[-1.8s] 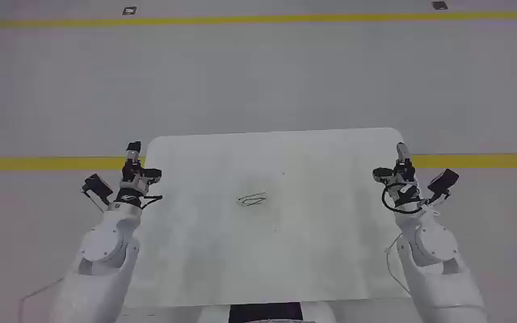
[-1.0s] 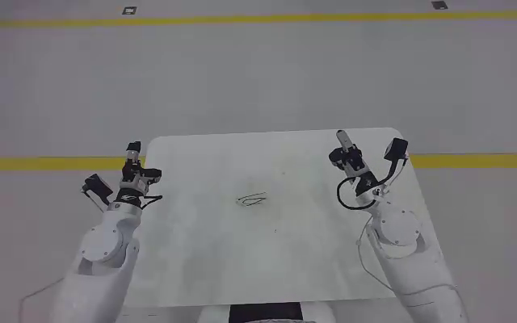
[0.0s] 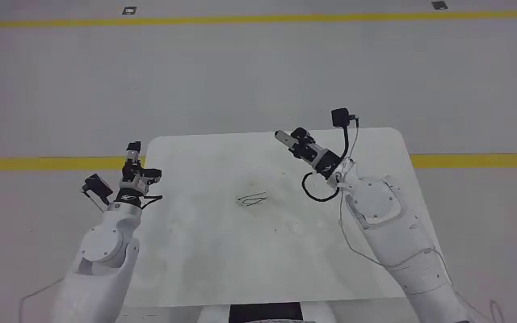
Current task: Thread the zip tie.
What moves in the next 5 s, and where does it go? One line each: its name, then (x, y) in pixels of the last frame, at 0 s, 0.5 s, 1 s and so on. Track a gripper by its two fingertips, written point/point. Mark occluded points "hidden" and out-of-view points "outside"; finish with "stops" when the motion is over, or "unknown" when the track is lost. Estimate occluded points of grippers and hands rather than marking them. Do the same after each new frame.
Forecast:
robot's right gripper: (276, 134)/(292, 134) (235, 171)/(259, 149) (225, 198)/(245, 164) (222, 201)/(242, 166) (228, 244)/(237, 200) (232, 232)/(244, 189) (239, 222)/(250, 180) (238, 218)/(250, 176) (236, 214)/(249, 174) (243, 212)/(256, 173) (241, 210)/(254, 171)

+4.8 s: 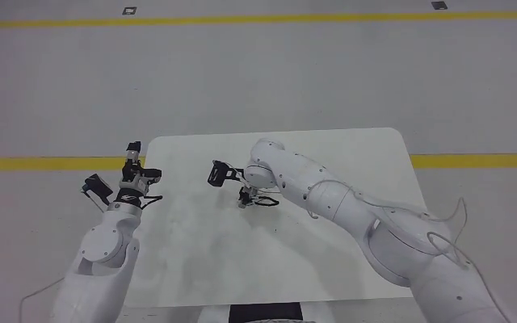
robot's right gripper: (241, 210)/(254, 171) (245, 202)/(254, 174) (253, 196)/(254, 193) (251, 200)/(253, 194) (251, 200)/(254, 192) (251, 200)/(253, 195) (250, 197)/(253, 191) (251, 201)/(254, 193) (252, 196)/(252, 195) stops

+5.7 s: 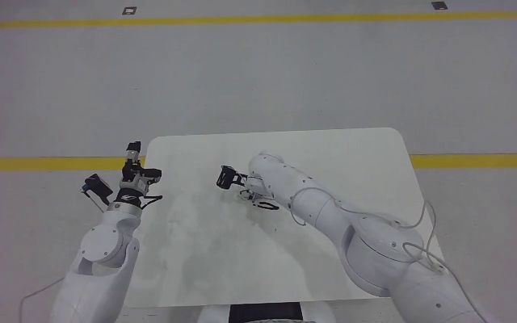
robot's right gripper: (253, 192)/(254, 191) (253, 190)/(254, 188) (253, 187)/(253, 187) (253, 183)/(253, 182) (253, 182)/(253, 182) (255, 187)/(255, 187) (250, 188)/(250, 188) (247, 194)/(247, 193) stops

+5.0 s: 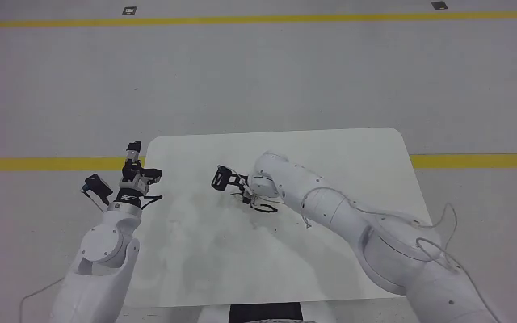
black zip tie: (243, 194) (243, 192) (243, 191) (244, 170) (233, 160) (232, 158) hidden hidden hidden (235, 132) (233, 123)
robot's right gripper: (244, 197)/(246, 193) (243, 198)/(246, 191) (244, 194)/(244, 194) (246, 177)/(246, 176) (231, 167)/(231, 166) (231, 167)/(231, 166) (234, 144)/(234, 143) (240, 133)/(240, 132) (238, 129)/(238, 129) (238, 136)/(239, 135) (234, 135)/(235, 135)

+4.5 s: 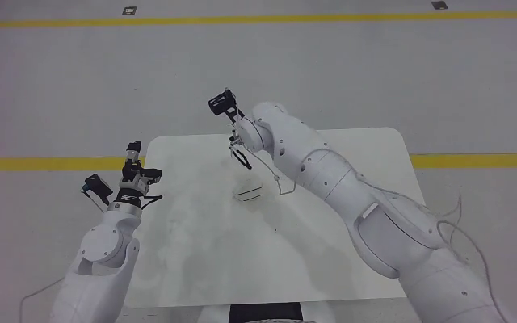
black zip tie: (235, 132) (233, 123) (231, 115) (227, 113) (222, 111) (220, 114) (219, 118) (219, 120) stops
robot's left gripper: (154, 171)/(135, 143) (154, 171)/(135, 143) (154, 171)/(135, 143) (154, 168)/(138, 142) (159, 145)/(195, 157) (175, 143)/(217, 173) (176, 137)/(217, 172) (178, 129)/(215, 165) (185, 131)/(219, 167) (187, 126)/(220, 160) (192, 124)/(217, 152)
robot's right gripper: (238, 136)/(239, 135) (234, 135)/(235, 135) (229, 122)/(230, 122) (226, 117)/(227, 118) (222, 116)/(222, 116) (219, 118)/(220, 118) (218, 119)/(219, 119) (218, 123)/(218, 123) (218, 124)/(219, 124) (218, 127)/(219, 127) (216, 123)/(216, 123)

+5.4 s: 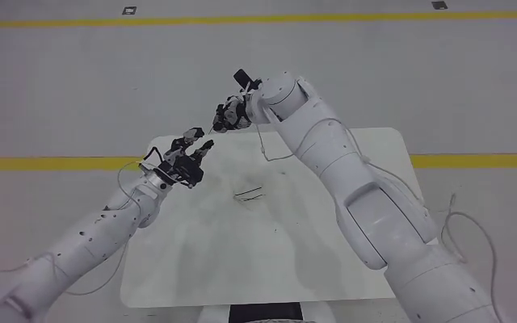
black zip tie: (217, 122) (214, 124) (211, 127) (210, 127) (204, 124) (198, 120) (190, 118) (178, 120) (181, 123) (180, 126) (185, 130)
robot's left gripper: (199, 127)/(213, 142) (201, 126)/(210, 136) (203, 127)/(208, 133) (204, 130)/(205, 130) (202, 128)/(202, 128) (191, 126)/(191, 126) (182, 123)/(182, 123) (175, 127)/(175, 127) (170, 125)/(171, 125) (170, 132)/(170, 132) (173, 136)/(173, 135)
robot's right gripper: (213, 122)/(213, 122) (210, 124)/(211, 124) (208, 126)/(208, 126) (206, 126)/(207, 126) (200, 109)/(222, 130) (216, 98)/(247, 125) (218, 98)/(244, 126) (225, 98)/(242, 125) (231, 96)/(237, 125) (233, 103)/(230, 131) (233, 112)/(228, 140)

